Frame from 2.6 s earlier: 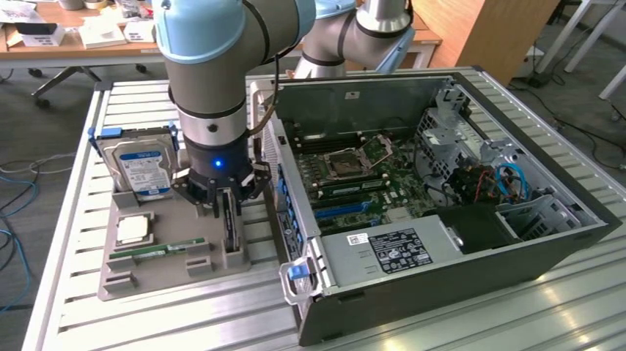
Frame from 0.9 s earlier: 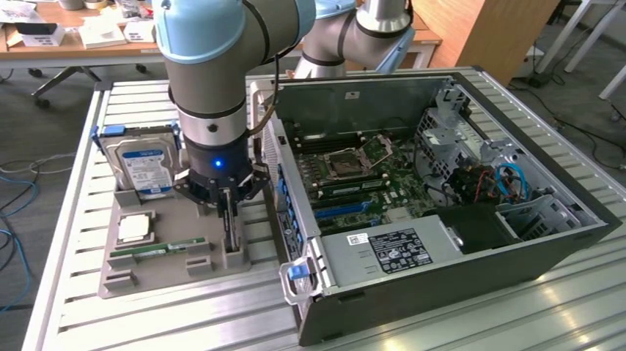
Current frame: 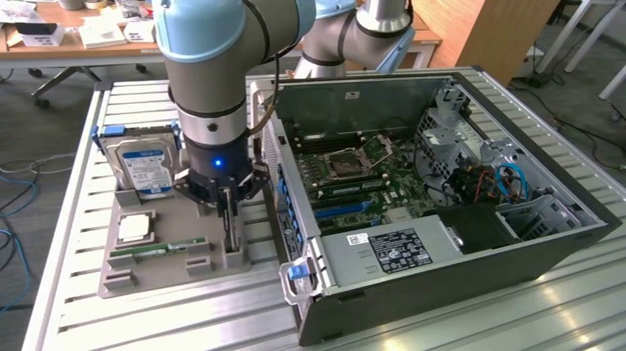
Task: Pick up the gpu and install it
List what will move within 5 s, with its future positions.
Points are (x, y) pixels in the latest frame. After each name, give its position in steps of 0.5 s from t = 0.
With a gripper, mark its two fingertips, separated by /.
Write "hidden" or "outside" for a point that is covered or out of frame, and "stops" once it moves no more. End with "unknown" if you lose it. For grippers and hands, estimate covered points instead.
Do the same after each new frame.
slim black graphics card: (229, 215) (229, 214) (229, 212) (228, 209) (227, 207) (226, 204) (225, 200) (225, 197) (224, 193) (223, 189) (223, 185)
gripper: (235, 211)/(224, 213) (235, 210)/(224, 211) (234, 209)/(224, 210) (234, 207)/(223, 208) (234, 205)/(223, 206) (234, 202)/(223, 203) (233, 198)/(222, 199) (233, 195)/(221, 196) (232, 191)/(221, 192) (232, 187)/(220, 188) (231, 183)/(219, 184)

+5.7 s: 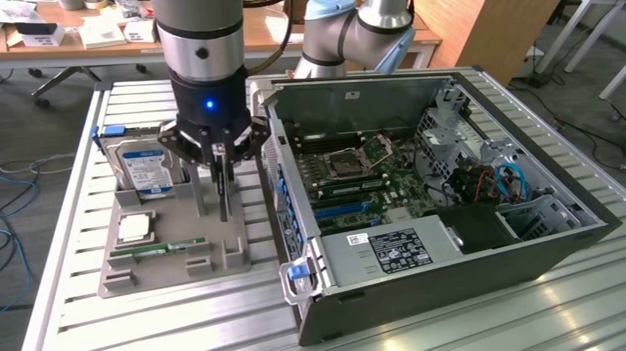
slim black graphics card: (222, 178) (221, 174) (221, 169) (220, 165) (220, 158) (219, 152) (218, 144) (217, 137) (216, 130) (215, 123) (214, 116)
gripper: (231, 177)/(218, 178) (230, 173)/(218, 174) (229, 169)/(217, 170) (229, 164)/(216, 165) (228, 158)/(216, 159) (228, 151)/(215, 152) (227, 143)/(214, 144) (226, 135)/(213, 136) (225, 128)/(212, 128) (224, 122)/(211, 122) (224, 117)/(210, 117)

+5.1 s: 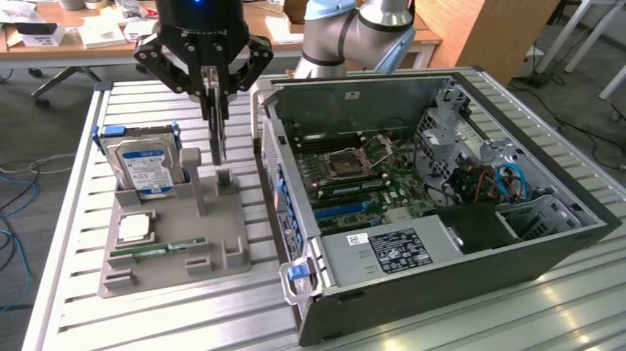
slim black graphics card: (214, 115) (214, 114) (215, 114) (222, 114) (231, 113) (244, 112) (257, 111) (271, 110) (287, 109) (304, 108) (317, 107)
gripper: (224, 116)/(210, 117) (224, 115)/(210, 115) (224, 115)/(210, 115) (230, 114)/(216, 115) (238, 113)/(224, 114) (249, 112)/(235, 113) (261, 111)/(248, 112) (274, 110)/(261, 111) (290, 109)/(277, 109) (305, 107)/(292, 108) (318, 106)/(305, 107)

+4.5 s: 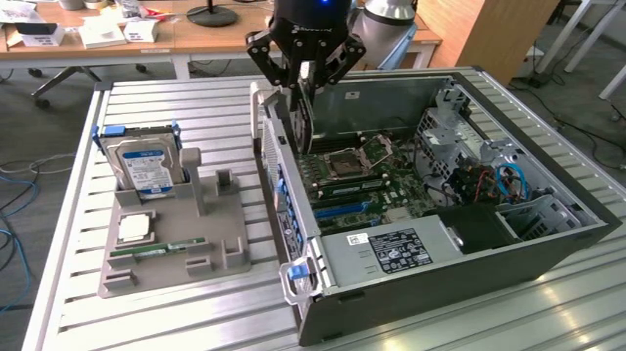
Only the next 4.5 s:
slim black graphics card: (304, 108) (317, 107) (330, 106) (345, 105) (359, 104) (372, 103) (383, 103) (393, 102) (401, 102) (406, 101)
gripper: (305, 107)/(292, 108) (318, 106)/(305, 107) (331, 105)/(319, 105) (346, 104)/(334, 104) (360, 102)/(348, 103) (372, 101)/(361, 102) (384, 100)/(373, 100) (393, 99)/(383, 100) (402, 99)/(392, 99) (410, 98)/(400, 98)

